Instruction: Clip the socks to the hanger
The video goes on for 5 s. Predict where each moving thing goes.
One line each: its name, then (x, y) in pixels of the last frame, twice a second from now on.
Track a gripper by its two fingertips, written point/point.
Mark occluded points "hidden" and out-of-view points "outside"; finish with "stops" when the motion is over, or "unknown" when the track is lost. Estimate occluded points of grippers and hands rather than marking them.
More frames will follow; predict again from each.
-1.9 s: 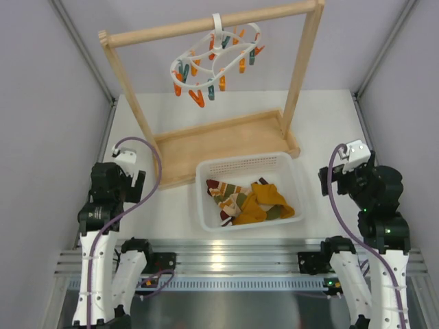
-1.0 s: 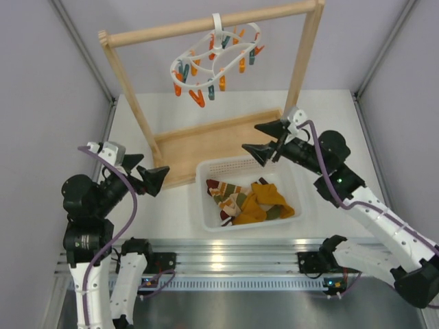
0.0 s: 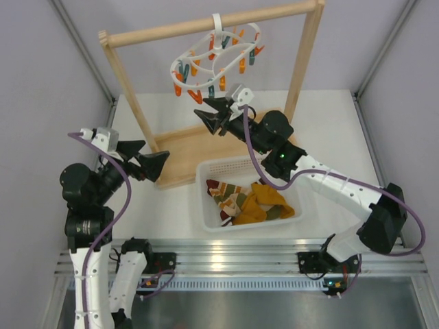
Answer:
robot's left gripper: (145, 141)/(168, 150) (145, 137)/(167, 147) (148, 133)/(169, 141) (150, 119)/(167, 121) (175, 108)/(189, 108) (182, 92)/(197, 90) (190, 85)/(202, 85) (191, 85)/(201, 86) (192, 85)/(202, 88) (194, 86)/(202, 88) (196, 87)/(202, 88)
robot's right gripper: (194, 109)/(202, 100) (195, 107)/(206, 95) (191, 105)/(201, 94) (193, 97)/(197, 93) stops

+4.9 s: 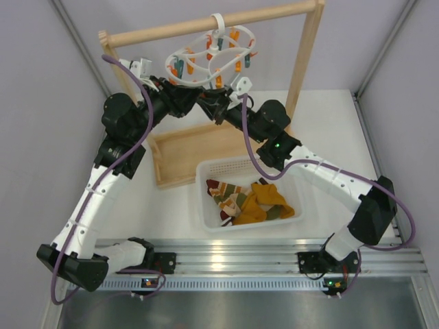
white clip hanger: (211, 58) (212, 58) (213, 58) (213, 58) (217, 57) stops
robot's right gripper: (192, 96)/(195, 92) (193, 101)/(197, 95) (194, 99)/(197, 95) (194, 99)/(197, 95) (194, 115)/(206, 98) (241, 151)/(250, 132) (226, 189)/(230, 180) (211, 190)/(219, 184) (209, 190)/(216, 186) (209, 190)/(216, 186) (218, 183)/(218, 183)

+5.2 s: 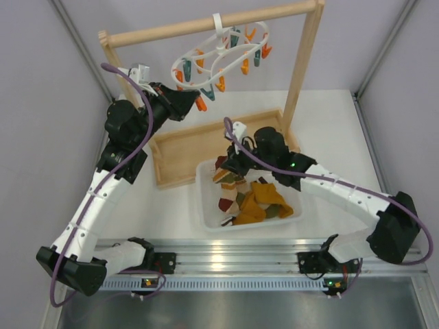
mustard sock with striped cuff: (272, 197) (272, 195) (272, 195) (272, 197) (271, 195) (271, 195) (270, 191) (268, 185) (257, 188) (264, 195) (264, 196)
beige multicolour striped sock: (229, 185) (228, 165) (237, 175) (250, 199) stops
robot's right gripper: (221, 165)/(222, 164) (224, 142)/(224, 141) (234, 162)/(234, 161) (267, 204)/(267, 203) (263, 187)/(263, 182) (264, 180)/(266, 175) (263, 183)/(263, 182) (261, 168)/(261, 167) (260, 179)/(260, 178) (279, 198)/(279, 193) (258, 191)/(258, 182)

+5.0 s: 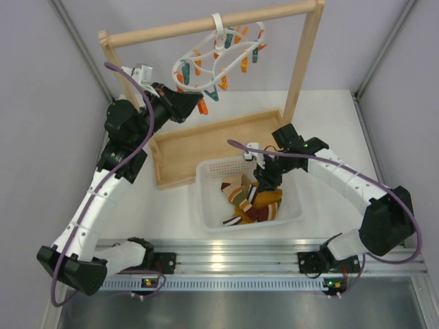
mustard sock with striped cuff: (264, 196) (264, 195) (264, 195) (264, 196) (263, 194) (255, 182) (255, 195) (258, 198) (256, 191) (238, 160) (229, 147)
robot's right gripper: (258, 191)/(258, 182) (249, 184)/(253, 180) (246, 188)/(252, 184) (250, 190)/(259, 184) (251, 190)/(251, 190) (254, 168)/(254, 168) (252, 195)/(252, 193) (258, 193)/(258, 192) (260, 186)/(260, 185) (248, 142)/(248, 142) (235, 133)/(235, 132)

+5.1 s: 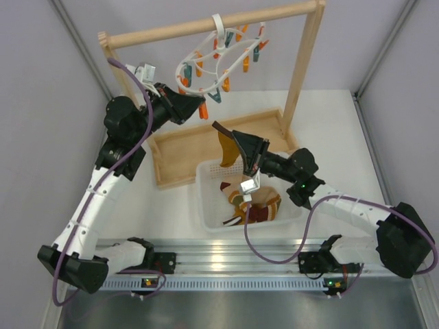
mustard sock with striped cuff: (227, 145) (226, 146) (224, 146) (224, 149) (225, 145) (221, 143) (221, 145) (222, 140) (218, 142) (209, 140) (209, 134)
robot's left gripper: (203, 98)/(204, 99) (205, 100)/(207, 100) (207, 101)/(208, 101) (207, 101)/(208, 101) (208, 102)/(209, 102) (209, 103)/(210, 103) (208, 104)/(211, 105) (212, 115)/(217, 116) (204, 111)/(212, 113) (203, 108)/(209, 108) (197, 106)/(201, 107)
robot's right gripper: (232, 133)/(232, 132) (229, 130)/(229, 129) (227, 131)/(227, 131) (227, 129)/(227, 129) (227, 126)/(227, 126) (226, 126)/(226, 126) (226, 124)/(226, 124) (226, 121)/(227, 120) (225, 121)/(226, 121) (215, 125)/(215, 125) (223, 122)/(225, 115)

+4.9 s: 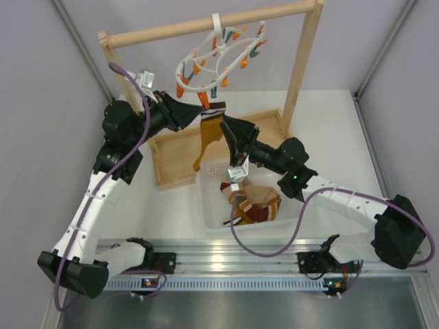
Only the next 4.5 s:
mustard sock with striped cuff: (209, 133) (209, 140) (201, 138) (202, 138) (205, 139) (192, 132) (190, 130) (189, 124) stops
robot's left gripper: (198, 106)/(202, 107) (194, 106)/(203, 106) (193, 104)/(202, 104) (188, 100)/(198, 100) (184, 100)/(193, 99) (184, 102)/(193, 104) (184, 94)/(192, 92) (195, 88)/(204, 84) (200, 86)/(210, 80) (205, 86)/(213, 80)
robot's right gripper: (221, 123)/(223, 117) (230, 119)/(234, 109) (235, 86)/(246, 72) (220, 94)/(229, 80) (220, 88)/(223, 82) (217, 92)/(221, 86) (217, 91)/(222, 87) (214, 90)/(218, 87) stops

